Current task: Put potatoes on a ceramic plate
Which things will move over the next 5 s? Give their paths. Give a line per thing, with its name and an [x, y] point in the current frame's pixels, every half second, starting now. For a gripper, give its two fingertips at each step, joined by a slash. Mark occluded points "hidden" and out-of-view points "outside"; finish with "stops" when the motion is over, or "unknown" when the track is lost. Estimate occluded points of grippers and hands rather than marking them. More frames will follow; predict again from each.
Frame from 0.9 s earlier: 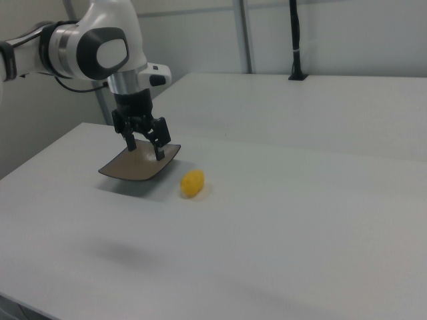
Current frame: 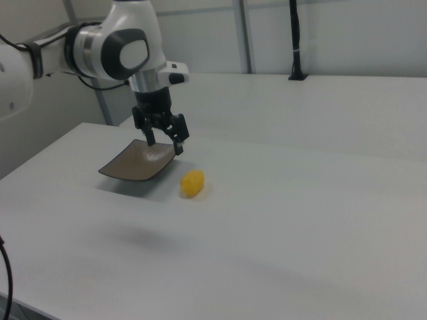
yellow potato: [192, 183] [192, 183] [193, 183] [193, 183] [193, 181] [193, 171] [193, 161] [176, 156] [153, 153] [135, 151] [139, 156]
gripper: [178, 153]/[153, 145] [195, 163]/[172, 155] [201, 175]/[181, 169] [207, 179]/[188, 173] [204, 182]/[185, 176] [203, 187]/[188, 183] [203, 170]/[189, 165] [174, 155]/[161, 150] [156, 150]/[139, 144] [158, 152]/[139, 147] [157, 156]/[138, 152]

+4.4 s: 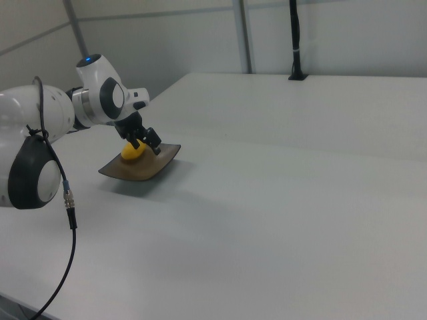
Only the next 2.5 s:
yellow potato: [134, 150] [138, 155] [142, 160] [145, 165] stops
gripper: [158, 152]/[139, 147] [157, 155]/[138, 150] [156, 165]/[134, 163] [161, 160]/[138, 154] [169, 158]/[144, 149] [174, 153]/[148, 145]

